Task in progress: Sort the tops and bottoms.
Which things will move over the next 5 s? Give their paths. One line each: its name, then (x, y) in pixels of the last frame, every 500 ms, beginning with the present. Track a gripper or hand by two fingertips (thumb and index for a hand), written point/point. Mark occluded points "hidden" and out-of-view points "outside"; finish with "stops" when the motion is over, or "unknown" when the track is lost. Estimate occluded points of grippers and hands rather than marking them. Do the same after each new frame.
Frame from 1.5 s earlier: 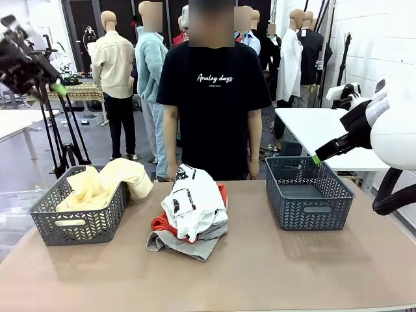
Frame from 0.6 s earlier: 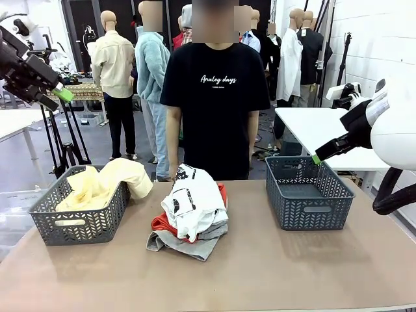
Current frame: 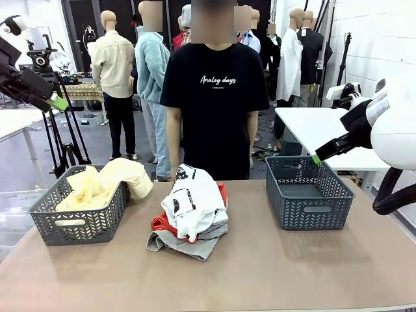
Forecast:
hand on the left: (178, 178)/(175, 183) (184, 166)/(183, 172) (190, 154)/(191, 160) (193, 152)/(194, 158) (193, 156)/(194, 162) stops
hand on the right: (248, 166)/(250, 172) (247, 160)/(247, 166) (246, 153)/(245, 160) stops
robot's right gripper: (342, 151)/(316, 160) (341, 151)/(315, 160) (267, 139)/(245, 145) (237, 136)/(216, 140) (231, 135)/(210, 141) (204, 151)/(184, 161) (194, 168)/(174, 178) (198, 171)/(176, 182) (201, 186)/(179, 196) (200, 192)/(178, 202) (200, 190)/(176, 200)

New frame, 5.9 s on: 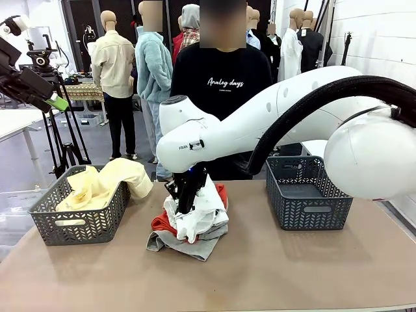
white shirt with black print: (195, 205) (195, 202) (193, 187) (196, 171) (204, 150) (210, 124) (207, 133) stops
hand on the left: (193, 156)/(194, 162) (193, 155)/(195, 161) (194, 150)/(196, 156) (196, 145)/(199, 152) (196, 147)/(198, 153) (194, 151)/(196, 157) (188, 157)/(188, 164) (164, 169)/(161, 174) (98, 116)/(92, 119) (105, 128)/(97, 142) (108, 138)/(100, 155)
hand on the right: (246, 155)/(244, 162) (246, 154)/(244, 161) (244, 150)/(242, 156) (241, 144)/(237, 151) (240, 143)/(237, 150) (241, 144)/(237, 150) (242, 148)/(240, 154) (248, 159)/(248, 166) (256, 169)/(258, 175) (261, 174)/(264, 179) (263, 174)/(266, 179)
robot's right gripper: (195, 199)/(184, 204) (193, 201)/(189, 203) (198, 159)/(193, 161) (195, 136)/(190, 137) (199, 127)/(195, 129) (204, 95)/(199, 97) (205, 100)/(200, 102) stops

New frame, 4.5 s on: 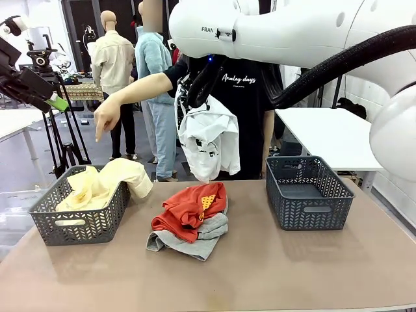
white shirt with black print: (207, 133) (207, 133) (207, 133) (185, 131) (163, 128) (145, 127) (143, 127) (131, 131) (106, 145) (95, 160) (94, 171)
hand on the left: (105, 128)/(97, 142) (108, 138)/(100, 155) (101, 131)/(93, 148) (99, 129)/(91, 145) (97, 126)/(89, 141) (95, 123)/(87, 138) (96, 123)/(88, 137) (98, 122)/(90, 136) (124, 133)/(118, 145) (161, 155)/(157, 164) (182, 171)/(179, 177)
robot's left gripper: (64, 107)/(49, 109) (64, 107)/(49, 109) (64, 107)/(49, 109) (15, 112)/outside (3, 101)/outside stops
robot's right gripper: (205, 100)/(200, 102) (205, 100)/(200, 102) (205, 100)/(200, 102) (205, 100)/(200, 102) (196, 99)/(192, 101) (141, 91)/(136, 94) (144, 92)/(140, 94) (137, 96)/(133, 98) (100, 124)/(96, 126) (102, 126)/(98, 128) (95, 156)/(91, 159)

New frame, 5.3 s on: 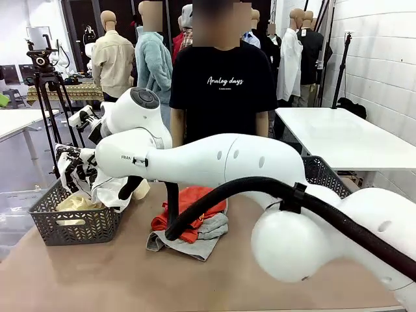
white shirt with black print: (96, 177) (90, 186) (87, 192) (86, 193) (85, 192) (88, 187) stops
robot's right gripper: (99, 159)/(95, 162) (89, 174)/(86, 178) (88, 191)/(85, 194) (88, 189)/(83, 195) (91, 176)/(79, 191) (88, 159)/(73, 177) (87, 157)/(72, 174) (87, 157)/(72, 175) (98, 127)/(81, 143) (157, 83)/(135, 93) (185, 105)/(158, 111)

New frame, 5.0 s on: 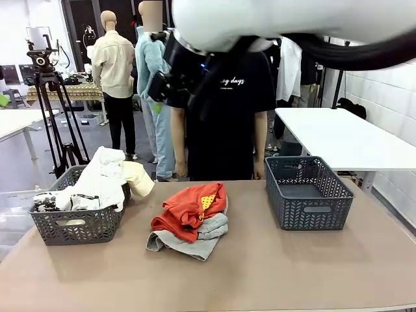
robot's left gripper: (5, 104)/outside (5, 104)/outside (5, 104)/outside (5, 104)/outside (5, 104)/outside (88, 112)/(72, 110) (175, 162)/(160, 149) (182, 184)/(168, 170) (186, 188)/(172, 174) (209, 202)/(195, 189) (203, 209)/(190, 196)
robot's right gripper: (185, 105)/(158, 111) (179, 102)/(153, 107) (279, 99)/(250, 97) (333, 138)/(302, 136) (326, 115)/(297, 115) (332, 116)/(303, 116) stops

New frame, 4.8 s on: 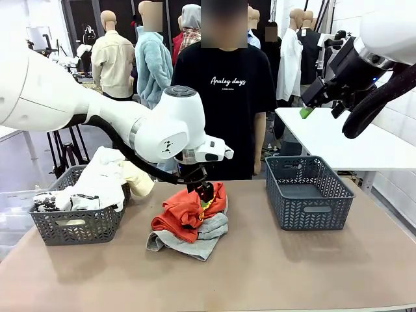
red shirt with yellow print: (191, 212) (191, 212) (191, 212) (191, 212) (191, 212) (191, 212) (191, 212) (191, 211) (187, 200) (184, 190) (181, 180)
robot's left gripper: (206, 205)/(192, 191) (199, 218)/(186, 205) (201, 216)/(187, 204) (200, 212)/(186, 200) (199, 216)/(185, 205) (191, 215)/(184, 210) (188, 211)/(188, 210) (189, 209)/(189, 209) (173, 162)/(173, 161) (173, 119)/(172, 119) (166, 118)/(166, 117)

